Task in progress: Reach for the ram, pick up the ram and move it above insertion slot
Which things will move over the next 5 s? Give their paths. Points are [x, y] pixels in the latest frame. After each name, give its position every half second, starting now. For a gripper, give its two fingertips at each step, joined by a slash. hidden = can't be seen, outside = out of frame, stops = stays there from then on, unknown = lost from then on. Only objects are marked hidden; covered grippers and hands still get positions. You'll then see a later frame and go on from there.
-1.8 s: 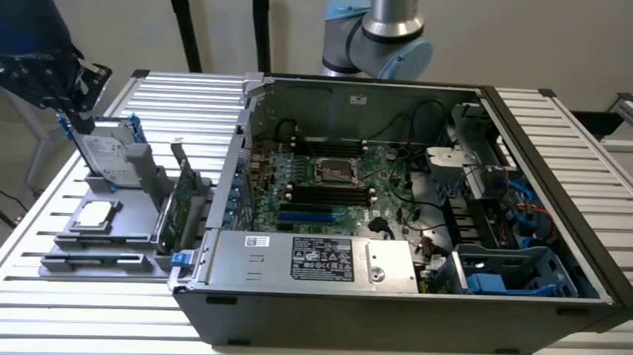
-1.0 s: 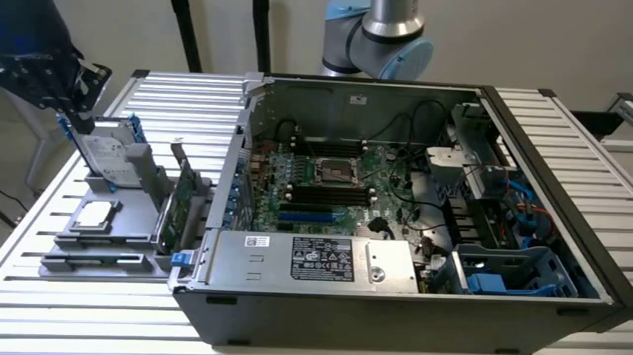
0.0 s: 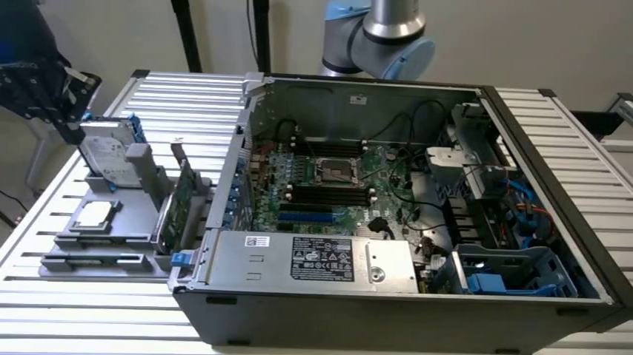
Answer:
gripper: [84, 137]/[83, 137] [77, 145]/[77, 144] [72, 152]/[72, 152] [68, 159]/[67, 159] [63, 167]/[62, 167] [59, 174]/[58, 174] stops

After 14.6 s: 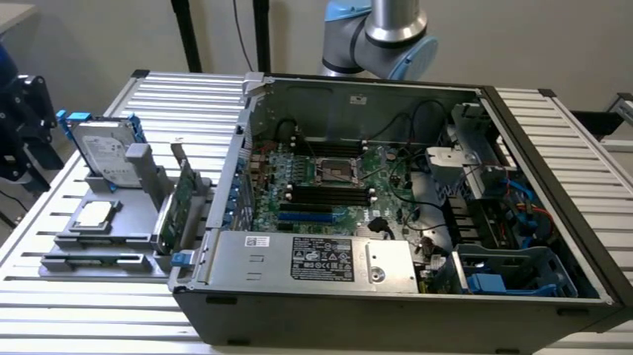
gripper: [61, 168]/[50, 191] [64, 175]/[53, 198] [66, 182]/[56, 205] [68, 189]/[58, 212] [69, 197]/[60, 219] [71, 204]/[62, 227] [72, 211]/[64, 235] [74, 218]/[66, 241] [76, 223]/[69, 247] [79, 227]/[72, 251] [82, 231]/[75, 254]

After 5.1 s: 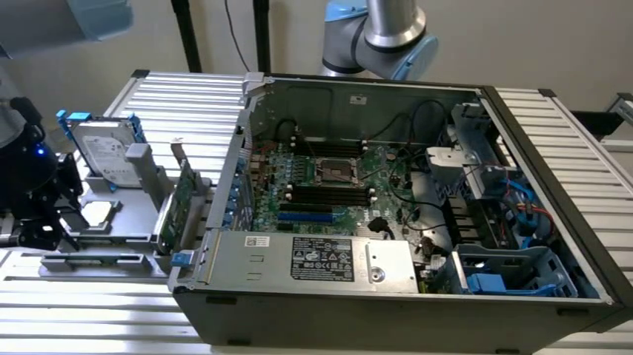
gripper: [83, 232]/[75, 255] [85, 236]/[78, 259] [88, 240]/[80, 262] [91, 243]/[83, 266] [93, 247]/[86, 269] [95, 250]/[88, 272] [98, 252]/[91, 274] [100, 252]/[93, 274] [101, 253]/[95, 271] [101, 258]/[98, 265] [101, 259]/[99, 263]

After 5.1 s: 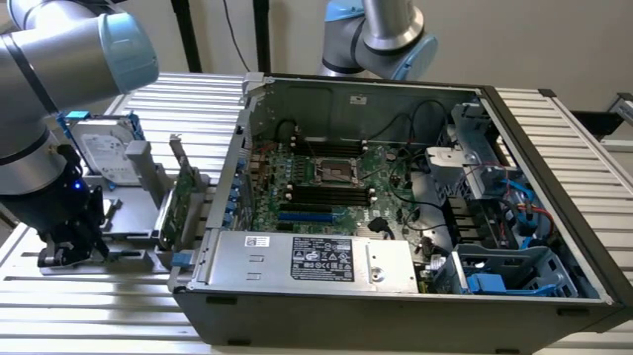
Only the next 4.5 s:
green RAM stick: [96, 256] [96, 256] [96, 256] [96, 256] [93, 255] [90, 252] [86, 247] [82, 239] [79, 231] [77, 222]
gripper: [100, 260]/[100, 262] [100, 260]/[100, 262] [100, 260]/[100, 262] [100, 260]/[100, 262] [99, 259]/[99, 260] [97, 256]/[97, 258] [94, 252]/[94, 253] [89, 244]/[88, 245] [84, 234]/[83, 236] [84, 224]/[83, 226]

